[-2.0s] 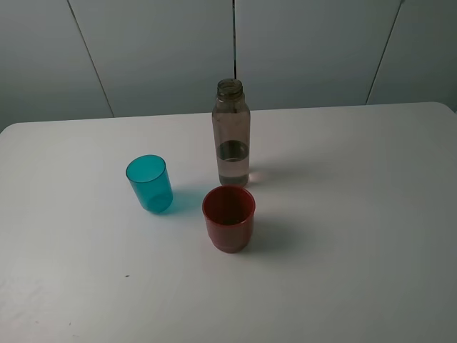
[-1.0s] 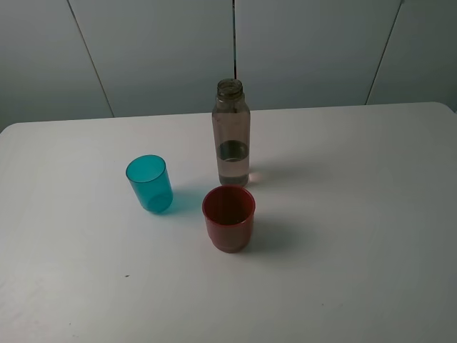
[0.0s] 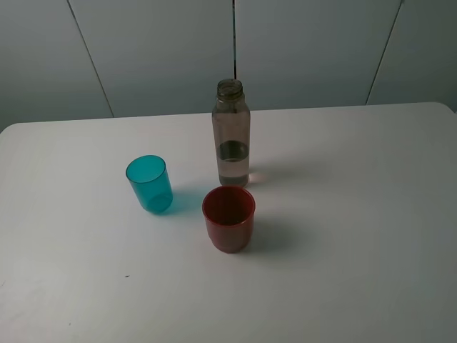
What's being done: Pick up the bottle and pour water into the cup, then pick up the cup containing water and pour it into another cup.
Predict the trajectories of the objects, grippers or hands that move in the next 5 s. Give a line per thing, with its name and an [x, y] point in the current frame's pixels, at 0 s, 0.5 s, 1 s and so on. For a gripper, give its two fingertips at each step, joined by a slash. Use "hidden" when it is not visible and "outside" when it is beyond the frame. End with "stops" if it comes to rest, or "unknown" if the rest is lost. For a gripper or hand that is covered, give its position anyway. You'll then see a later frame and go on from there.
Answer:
black robot gripper: outside [382, 76]/[385, 63] [302, 136]/[313, 126] [296, 143]/[322, 125] [287, 122]/[315, 105] [252, 135]/[294, 104] [235, 140]/[274, 116] [221, 151]/[260, 127] [215, 154]/[249, 133] [207, 152]/[238, 131] [202, 146]/[232, 127]

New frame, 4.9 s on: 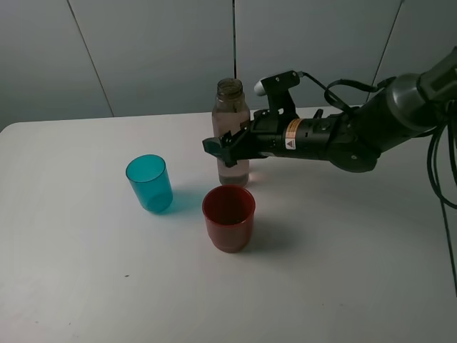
smoky transparent bottle: [232, 135] [230, 134] [228, 136] [228, 136] [239, 119] [235, 110] [215, 116] [208, 115] [198, 114] [189, 112] [189, 103]
black robot gripper: [203, 145]/[233, 126] [199, 148]/[225, 129] [205, 146]/[221, 131] [205, 148]/[221, 131] [218, 133]/[232, 116] [218, 126]/[230, 107] [203, 135]/[211, 110] [200, 134]/[205, 108] [190, 131]/[194, 104] [183, 129]/[185, 100] [186, 123]/[186, 91]

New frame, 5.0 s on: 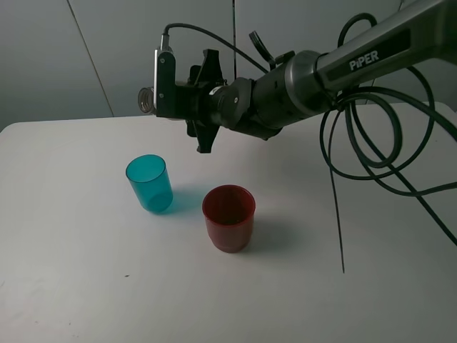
smoky transparent bottle: [189, 103] [187, 105] [186, 105] [186, 105] [186, 106] [184, 104] [184, 102] [187, 99] [185, 99] [180, 96] [175, 93]
black robot gripper: [186, 123]/[186, 91] [185, 125]/[183, 92] [186, 125]/[180, 92] [187, 124]/[178, 91] [189, 124]/[177, 90] [188, 123]/[175, 88] [189, 121]/[175, 86] [192, 118]/[176, 84] [191, 117]/[174, 83] [187, 114]/[168, 81] [182, 111]/[162, 78]

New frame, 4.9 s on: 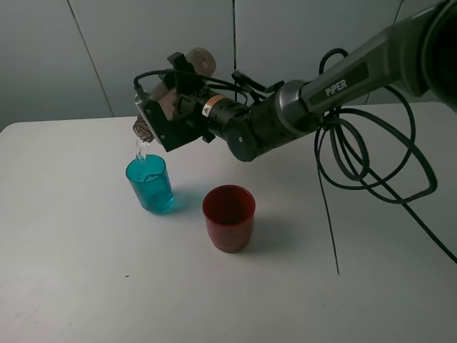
smoky transparent bottle: [175, 94] [175, 92] [176, 90] [175, 88] [172, 87] [169, 89] [171, 85] [172, 86] [198, 88] [237, 86] [247, 83]
black robot gripper: [182, 111]/[162, 79] [183, 109]/[161, 77] [184, 107]/[159, 76] [185, 104]/[158, 74] [182, 104]/[154, 73] [178, 106]/[151, 75] [178, 104]/[157, 70] [171, 108]/[167, 72] [187, 108]/[197, 81] [218, 101]/[232, 81] [226, 96]/[241, 78]

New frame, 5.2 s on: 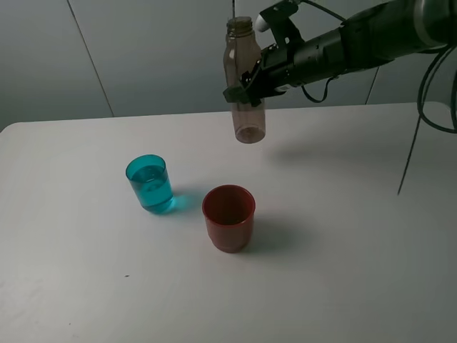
smoky transparent bottle: [245, 81] [243, 94] [242, 105] [244, 112] [248, 114] stops
black robot gripper: [224, 94]/[239, 78] [222, 106]/[238, 90] [222, 116]/[237, 101] [220, 117]/[239, 99] [216, 83]/[239, 63] [216, 26]/[237, 4] [203, 44]/[224, 12] [165, 92]/[186, 53] [149, 148]/[178, 107] [156, 167]/[184, 128] [152, 184]/[176, 145]

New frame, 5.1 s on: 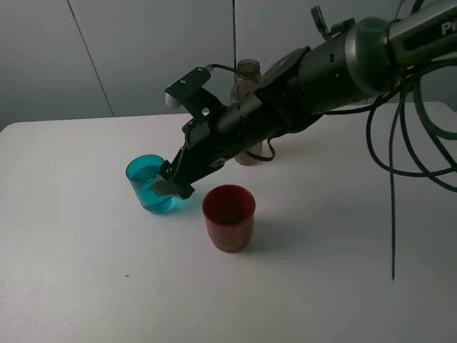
teal translucent cup: [150, 184] [150, 184] [150, 184] [150, 183] [150, 182] [150, 182] [150, 182] [150, 182] [150, 181] [147, 176] [139, 166]
black robot gripper: [151, 188]/[174, 149] [143, 200]/[164, 159] [141, 202]/[161, 163] [138, 199]/[158, 162] [132, 196]/[150, 159] [129, 201]/[147, 164] [123, 200]/[140, 163] [116, 197]/[132, 162] [114, 194]/[130, 164] [111, 189]/[124, 167] [104, 184]/[116, 160]

